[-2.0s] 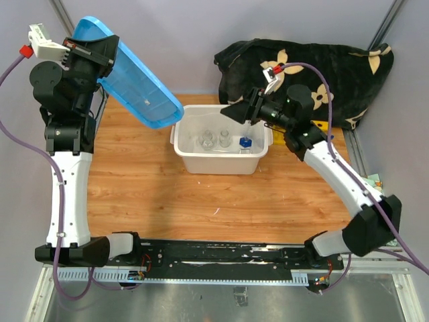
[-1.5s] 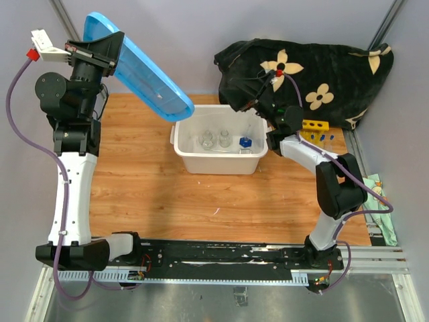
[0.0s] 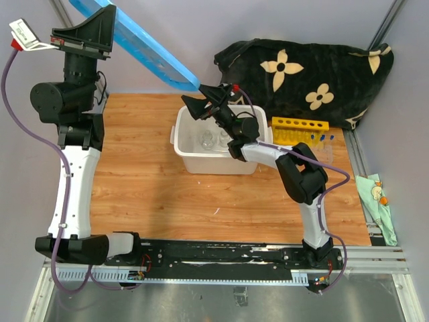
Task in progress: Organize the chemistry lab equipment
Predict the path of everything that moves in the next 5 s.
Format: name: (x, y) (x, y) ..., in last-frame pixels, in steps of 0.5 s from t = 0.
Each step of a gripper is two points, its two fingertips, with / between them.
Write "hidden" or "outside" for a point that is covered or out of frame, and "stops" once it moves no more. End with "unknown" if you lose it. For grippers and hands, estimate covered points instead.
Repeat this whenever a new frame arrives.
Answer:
blue plastic lid: (132, 37) (134, 41) (136, 45) (141, 48) (146, 51) (155, 56) (179, 70) (206, 86) (217, 109) (222, 123) (223, 125)
robot's left gripper: (111, 4)/(111, 4) (106, 15)/(106, 15) (116, 16)/(116, 16) (120, 25)/(120, 25) (123, 30)/(123, 30) (123, 47)/(123, 47) (125, 85)/(132, 76) (128, 113)/(139, 101) (140, 109)/(153, 98) (151, 101)/(162, 90) (173, 106)/(184, 98)
robot's right gripper: (197, 84)/(183, 95) (197, 78)/(182, 87) (196, 95)/(183, 107) (198, 93)/(185, 105) (199, 93)/(187, 103) (204, 94)/(199, 98) (230, 95)/(229, 97) (250, 100)/(249, 101) (260, 118)/(259, 119) (265, 131)/(264, 132) (265, 134)/(264, 136)

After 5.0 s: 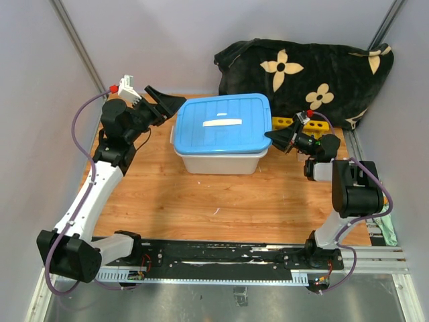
robot's left gripper: (174, 106)/(184, 98) (177, 106)/(187, 98) (181, 107)/(191, 100) (185, 109)/(195, 102) (186, 109)/(195, 102) (186, 111)/(196, 104) (182, 115)/(193, 109) (183, 116)/(194, 110) (188, 119)/(198, 113) (189, 119)/(200, 114) (193, 113)/(200, 110)
robot's right gripper: (265, 134)/(264, 136) (265, 137)/(263, 142) (265, 134)/(267, 139) (263, 152)/(271, 154) (260, 152)/(270, 153) (261, 142)/(273, 141) (258, 141)/(269, 141) (256, 135)/(268, 135) (255, 132)/(267, 131) (255, 129)/(268, 128) (266, 114)/(267, 114)

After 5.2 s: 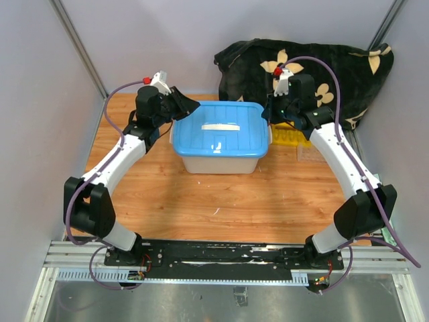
robot's left gripper: (197, 104)/(199, 104) (195, 99)/(195, 99) (194, 104)/(194, 104) (190, 104)/(190, 104) (190, 105)/(190, 105) (186, 101)/(186, 101) (193, 122)/(193, 122) (180, 107)/(193, 101) (156, 128)/(159, 112) (162, 125)/(164, 113) (173, 132)/(175, 121)
robot's right gripper: (262, 115)/(262, 115) (264, 119)/(264, 119) (264, 121)/(265, 121) (257, 124)/(257, 124) (236, 141)/(236, 141) (235, 143)/(236, 143) (235, 142)/(235, 142) (235, 128)/(236, 128) (269, 114)/(276, 117) (269, 125)/(275, 128) (272, 129)/(278, 133)

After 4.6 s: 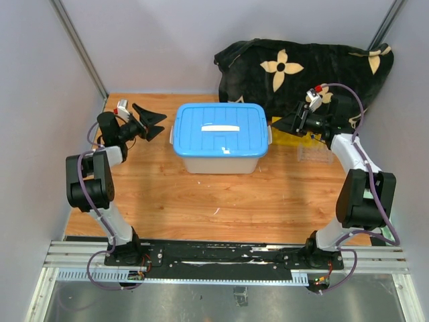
robot's left gripper: (164, 128)/(166, 116) (175, 133)/(177, 122) (178, 134)/(181, 123) (180, 133)/(183, 122) (180, 134)/(183, 123) (182, 134)/(185, 125) (179, 128)/(185, 119) (180, 132)/(188, 124) (179, 125)/(189, 117) (178, 125)/(189, 119) (175, 127)/(189, 123)
robot's right gripper: (272, 125)/(278, 128) (271, 132)/(277, 137) (269, 131)/(273, 137) (264, 133)/(269, 139) (262, 134)/(267, 139) (258, 132)/(261, 138) (258, 135)/(263, 139) (253, 137)/(262, 139) stops

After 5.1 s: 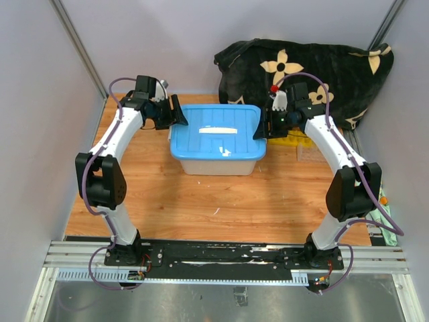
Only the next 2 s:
robot's left gripper: (175, 128)/(188, 123) (174, 127)/(186, 123) (172, 125)/(191, 121) (158, 113)/(179, 106) (136, 112)/(154, 99)
robot's right gripper: (254, 138)/(264, 138) (255, 137)/(264, 136) (250, 138)/(265, 136) (257, 136)/(274, 134) (291, 118)/(312, 116)

